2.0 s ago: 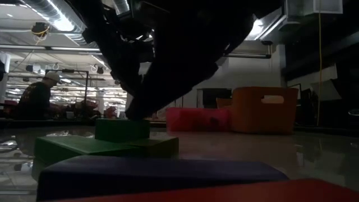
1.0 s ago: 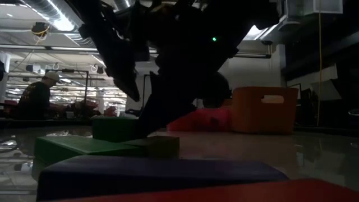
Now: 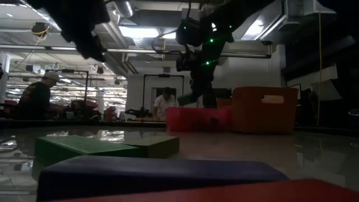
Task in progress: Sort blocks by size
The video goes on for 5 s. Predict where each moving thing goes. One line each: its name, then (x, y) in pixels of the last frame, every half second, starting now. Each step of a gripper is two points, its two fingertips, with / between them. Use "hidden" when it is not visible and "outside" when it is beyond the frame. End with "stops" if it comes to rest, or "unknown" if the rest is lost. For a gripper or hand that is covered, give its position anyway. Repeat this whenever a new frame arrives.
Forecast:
long green block: (85, 150) (85, 150) (85, 150) (85, 150) (85, 150) (85, 150) (88, 151) (129, 124) (178, 90) hidden hidden
robot's left gripper: (104, 60)/(102, 57) (110, 63)/(107, 59) (102, 52)/(94, 45) (113, 50)/(102, 40) (125, 56)/(87, 33) (100, 117)/(41, 112) (88, 156)/(44, 163) (115, 88)/(95, 83) (178, 86)/(177, 87) (177, 87)/(178, 87) (185, 96)/(188, 98)
robot's right gripper: (193, 96)/(193, 94) (192, 100)/(193, 98) (197, 92)/(197, 88) (190, 64)/(189, 62) (193, 31)/(186, 30) outside outside outside outside/(209, 3) outside/(199, 7) outside/(194, 0)

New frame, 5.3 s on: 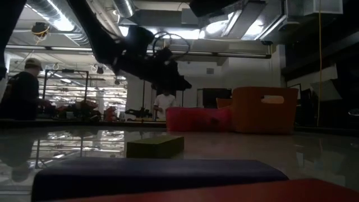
olive green block: (155, 147) (155, 147) (155, 147) (153, 147) (152, 147) (151, 126) (174, 97) (194, 101) hidden hidden hidden
robot's left gripper: (187, 89)/(191, 88) (164, 86)/(163, 82) (129, 77)/(122, 69) (116, 74)/(103, 65) (111, 73)/(97, 63) (105, 70)/(90, 60) (94, 67)/(74, 56) (91, 66)/(69, 56) (92, 66)/(70, 56) (97, 35)/(68, 18) (109, 16)/outside
robot's right gripper: outside (183, 41)/(157, 38) (173, 91)/(146, 83) (168, 121)/(140, 112) (168, 145)/(144, 137) (151, 117)/(140, 112) (185, 91)/(180, 88) (203, 98)/(200, 96) (204, 100)/(200, 98) (212, 100)/(205, 97) (200, 79)/(191, 76)

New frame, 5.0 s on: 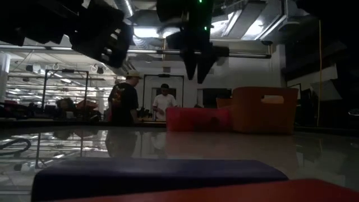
long dark blue block: (158, 180) (158, 180) (158, 180) (158, 180) (179, 180) (199, 162) (210, 157) (230, 43) (215, 65) (200, 87) (188, 104)
robot's left gripper: (109, 16)/outside (148, 69)/(91, 42) (122, 122)/(47, 116) (118, 120)/(40, 113) (148, 148)/(74, 162) (168, 153)/(143, 171) (181, 151)/(179, 152) (220, 47)/(221, 46) (199, 61)/(200, 60) (186, 91)/(187, 91) (184, 104)/(185, 104)
robot's right gripper: (200, 79)/(191, 76) (216, 60)/(197, 58) (254, 37)/(225, 36) outside outside outside outside outside (298, 36)/(272, 21) (275, 40)/(254, 40) (257, 22)/(224, 31)

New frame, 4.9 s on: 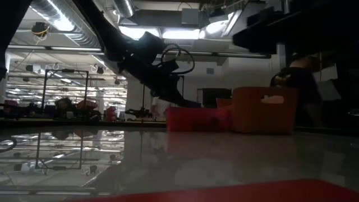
long red block: (224, 194) (224, 194) (224, 194) (224, 194) (224, 194) (224, 194) (218, 191) (196, 140) (174, 88) (184, 91) (188, 95)
robot's left gripper: (184, 104)/(185, 104) (181, 104)/(183, 104) (184, 103)/(185, 103) (181, 104)/(186, 104) (185, 103)/(190, 103) (189, 94)/(193, 94) (180, 55)/(183, 52) (121, 34)/(121, 28) (79, 22)/(71, 11) (74, 45)/(65, 35) (76, 43)/(65, 34)
robot's right gripper: (263, 19)/(234, 28) (263, 11)/(214, 24) (328, 28)/(246, 48) outside/(208, 21) outside/(209, 108) outside/(221, 177) outside/(222, 173) (144, 74)/(143, 78) (169, 63)/(170, 60) (194, 89)/(196, 85) (195, 90)/(197, 87)

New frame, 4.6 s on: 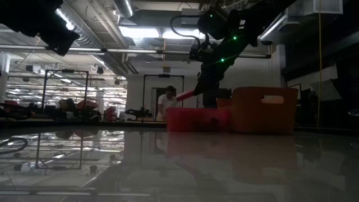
long red block: (188, 95) (188, 95) (189, 94) (195, 108) hidden hidden hidden hidden hidden hidden hidden
robot's left gripper: (77, 39)/(67, 29) (73, 48)/(63, 39) (84, 44)/(77, 36) (97, 48)/(91, 42) (98, 49)/(93, 43) (93, 49)/(87, 42) stops
robot's right gripper: (195, 90)/(196, 86) (195, 90)/(197, 87) (197, 89)/(199, 86) (196, 91)/(200, 84) (211, 64)/(211, 60) (248, 59)/(244, 56) (290, 8)/(273, 11) (306, 34)/(288, 33) (305, 34)/(291, 30) (322, 45)/(300, 39) (318, 56)/(299, 46)

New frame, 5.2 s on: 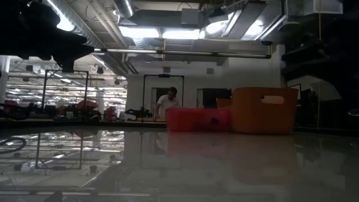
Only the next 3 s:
robot's right gripper: (299, 63)/(285, 54) (287, 67)/(277, 61) (293, 59)/(281, 53) (304, 45)/(289, 39) (297, 50)/(284, 44) (294, 52)/(282, 46) (294, 52)/(282, 46)

